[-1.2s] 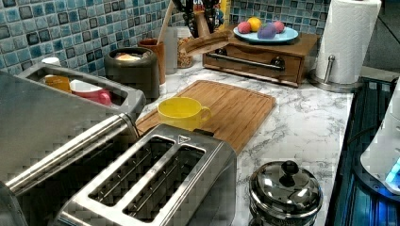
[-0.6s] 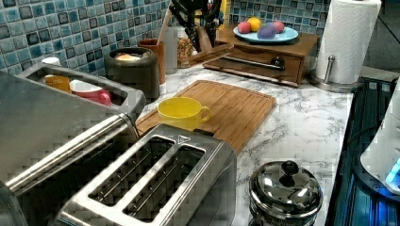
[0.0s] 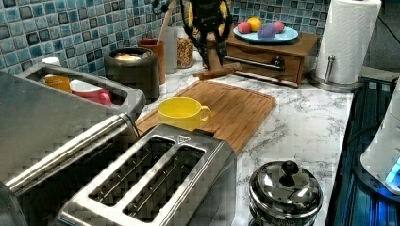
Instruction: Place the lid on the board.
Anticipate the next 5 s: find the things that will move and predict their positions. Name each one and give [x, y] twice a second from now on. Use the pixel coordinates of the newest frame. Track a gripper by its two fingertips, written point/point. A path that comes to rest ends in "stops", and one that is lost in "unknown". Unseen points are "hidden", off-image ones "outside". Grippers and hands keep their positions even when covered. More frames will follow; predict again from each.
round wooden lid with handle: [216, 67] [235, 76] [231, 75] [226, 73] [225, 83] [224, 87] stops
black robot gripper: [208, 68]/[222, 65] [227, 78]/[241, 75] [224, 76]/[237, 74] [220, 73]/[233, 73] [217, 81]/[232, 80] [212, 81]/[234, 79] [207, 79]/[236, 77] [206, 82]/[235, 80] [208, 81]/[238, 79] [206, 80]/[235, 78] [205, 81]/[234, 78]

